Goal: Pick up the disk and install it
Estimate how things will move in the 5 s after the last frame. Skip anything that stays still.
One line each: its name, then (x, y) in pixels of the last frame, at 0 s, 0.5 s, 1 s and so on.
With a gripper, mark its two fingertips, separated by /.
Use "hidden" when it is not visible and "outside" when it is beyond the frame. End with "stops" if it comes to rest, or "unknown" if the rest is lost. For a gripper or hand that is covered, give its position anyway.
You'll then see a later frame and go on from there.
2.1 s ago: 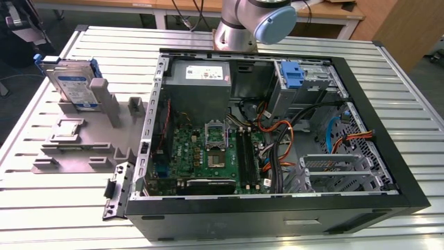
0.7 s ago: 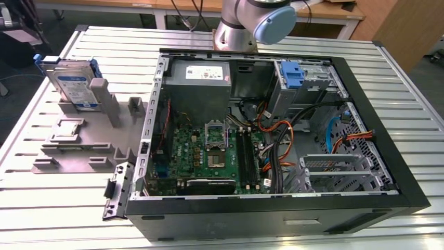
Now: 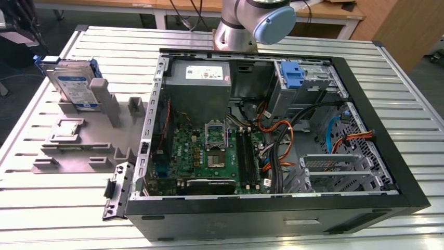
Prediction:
gripper: (45, 55)/(45, 55) (45, 57)/(46, 55) (44, 61)/(48, 52) (42, 64)/(49, 50) (43, 65)/(49, 51) (44, 66)/(51, 52) (44, 67)/(52, 53) (44, 70)/(54, 54) (46, 72)/(57, 56) (48, 73)/(59, 58) (50, 76)/(61, 61)

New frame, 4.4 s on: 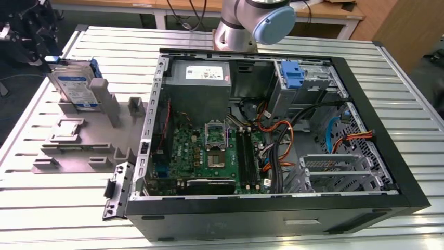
gripper: (48, 73)/(58, 57) (50, 76)/(60, 60) (52, 79)/(62, 63) (54, 80)/(64, 65) (55, 80)/(64, 66) (54, 80)/(63, 67) stops

